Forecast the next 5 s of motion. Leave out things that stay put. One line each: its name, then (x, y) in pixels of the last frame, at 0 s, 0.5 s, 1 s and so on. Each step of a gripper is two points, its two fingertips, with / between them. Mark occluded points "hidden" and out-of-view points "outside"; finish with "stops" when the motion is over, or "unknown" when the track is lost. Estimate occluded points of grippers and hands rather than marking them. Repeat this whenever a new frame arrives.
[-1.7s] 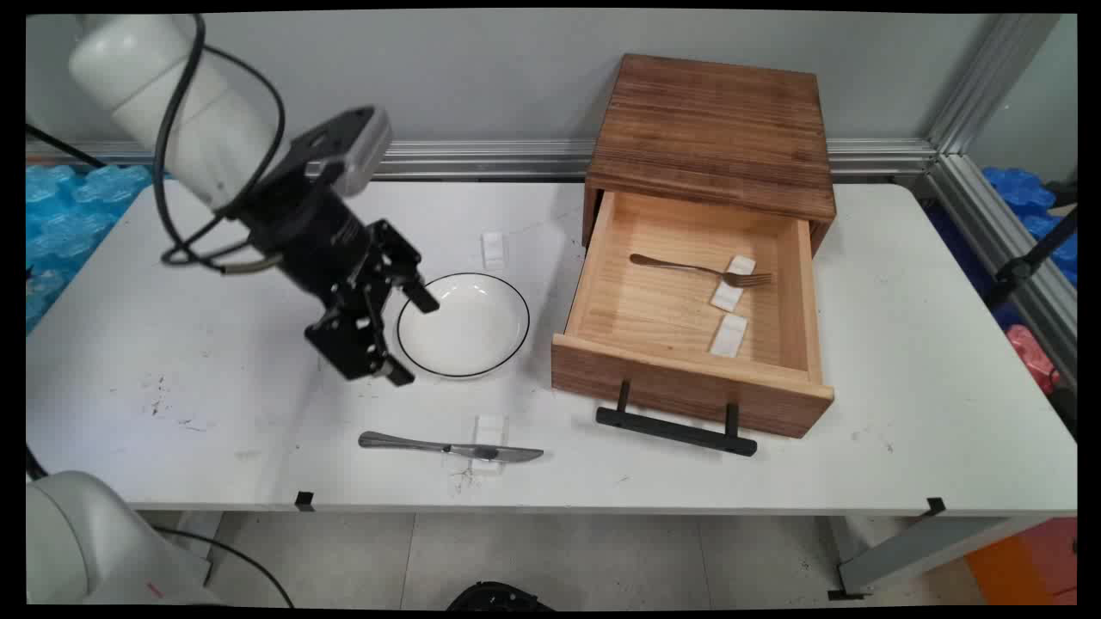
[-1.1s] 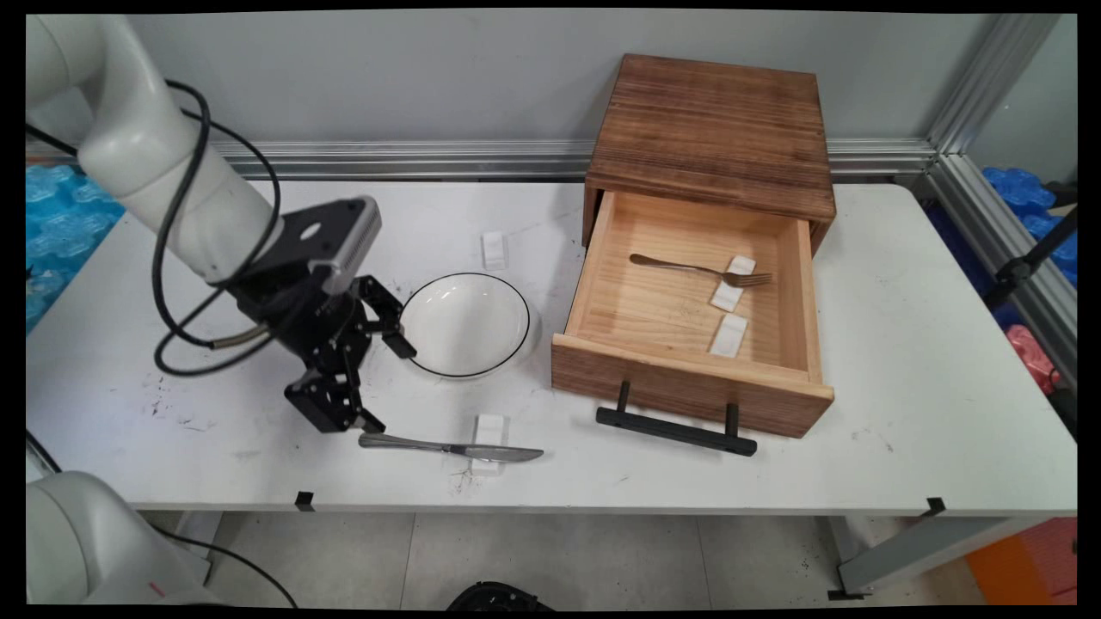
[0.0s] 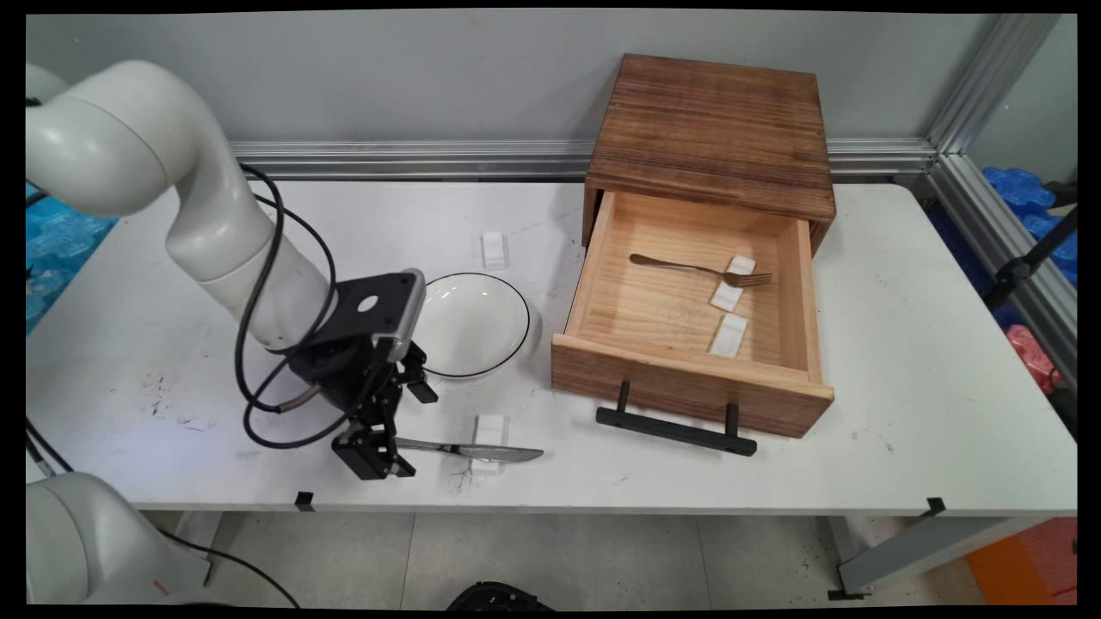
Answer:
silver table knife: (451, 447) (451, 447) (451, 447) (451, 447) (451, 447) (450, 448) (450, 449) (449, 450) (450, 444) (455, 429) (477, 387)
black robot gripper: (409, 473)/(432, 399) (416, 474)/(437, 401) (422, 474)/(442, 403) (427, 476)/(446, 405) (429, 479)/(448, 407) (432, 476)/(448, 414) (435, 467)/(446, 428) (438, 459)/(444, 442) (438, 451)/(444, 438) (441, 435)/(448, 422) (461, 394)/(469, 380)

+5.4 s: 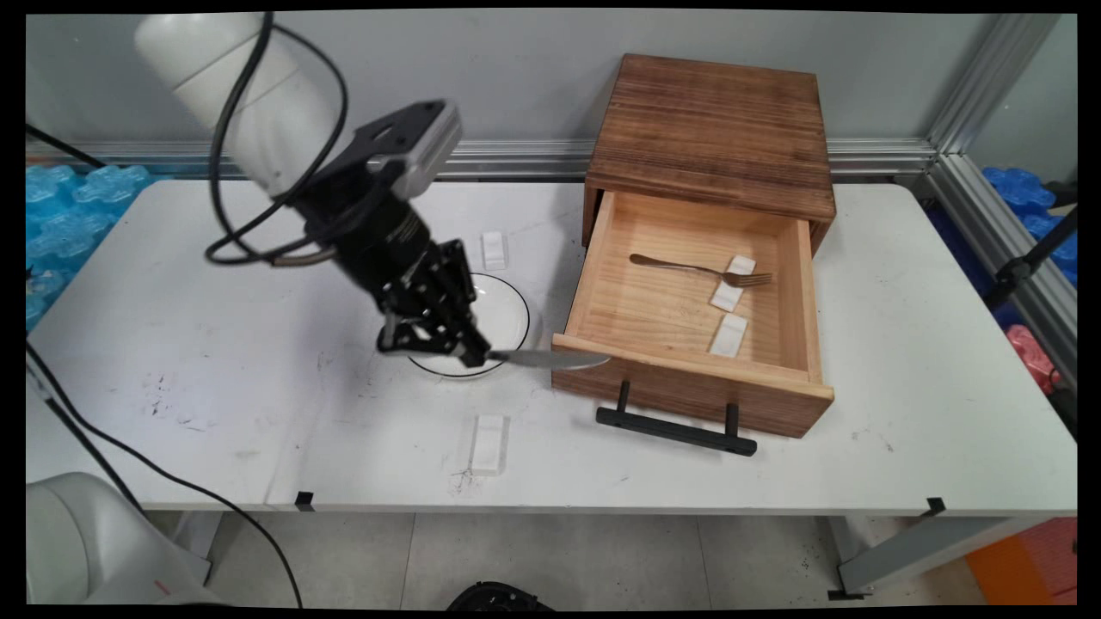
silver table knife: (494, 354) (565, 304) (627, 268) (681, 266) (705, 283) (707, 301) (707, 311) (707, 319) (704, 328) (700, 336) (697, 339)
black robot gripper: (477, 361)/(485, 347) (544, 313)/(551, 297) (607, 276)/(613, 261) (662, 273)/(669, 258) (687, 290)/(693, 276) (690, 308)/(696, 294) (692, 318)/(697, 306) (691, 324)/(697, 312) (690, 334)/(695, 322) (687, 340)/(692, 328) (684, 343)/(696, 320)

